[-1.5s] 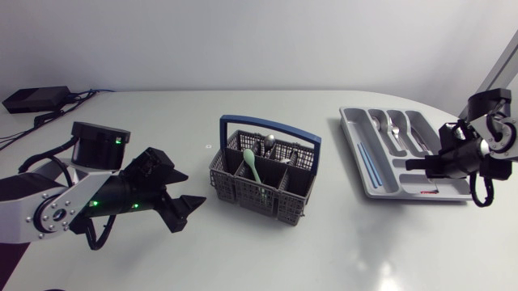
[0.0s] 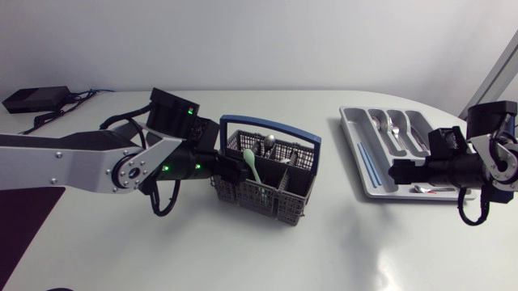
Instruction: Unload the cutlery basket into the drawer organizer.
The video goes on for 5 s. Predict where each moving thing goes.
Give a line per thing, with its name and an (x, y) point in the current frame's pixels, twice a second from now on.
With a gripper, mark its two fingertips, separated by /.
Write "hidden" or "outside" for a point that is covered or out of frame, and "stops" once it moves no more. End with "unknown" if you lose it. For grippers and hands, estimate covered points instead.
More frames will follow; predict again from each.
mint green spoon: (254, 171) (258, 170) (261, 169) (265, 167) (268, 167) (271, 167) (279, 171) stops
robot's left gripper: (227, 160)/(251, 168) (234, 153)/(258, 159) (245, 152)/(268, 160) (257, 153)/(274, 159) (266, 157)/(274, 160) (275, 160)/(278, 162) (283, 166)/(286, 167) (279, 158)/(292, 166) (282, 150)/(297, 158) (290, 150)/(295, 154) (292, 153)/(293, 153)
robot's right gripper: (386, 173)/(416, 174) (381, 175)/(410, 176) (379, 176)/(407, 177) (377, 177)/(405, 178) (375, 179)/(402, 179) (373, 180)/(401, 180) (372, 184)/(399, 184) stops

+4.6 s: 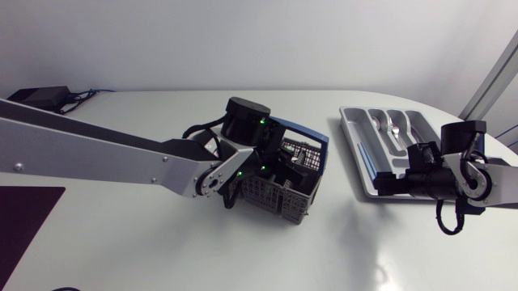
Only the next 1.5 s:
mint green spoon: (281, 167) (277, 170) (278, 152) (279, 141)
robot's left gripper: (292, 152)/(295, 153) (290, 156)/(291, 156) (290, 125)/(291, 125) (301, 125)/(302, 125)
robot's right gripper: (372, 184)/(399, 184) (370, 188)/(398, 187) (372, 177)/(401, 175) (347, 172)/(372, 162)

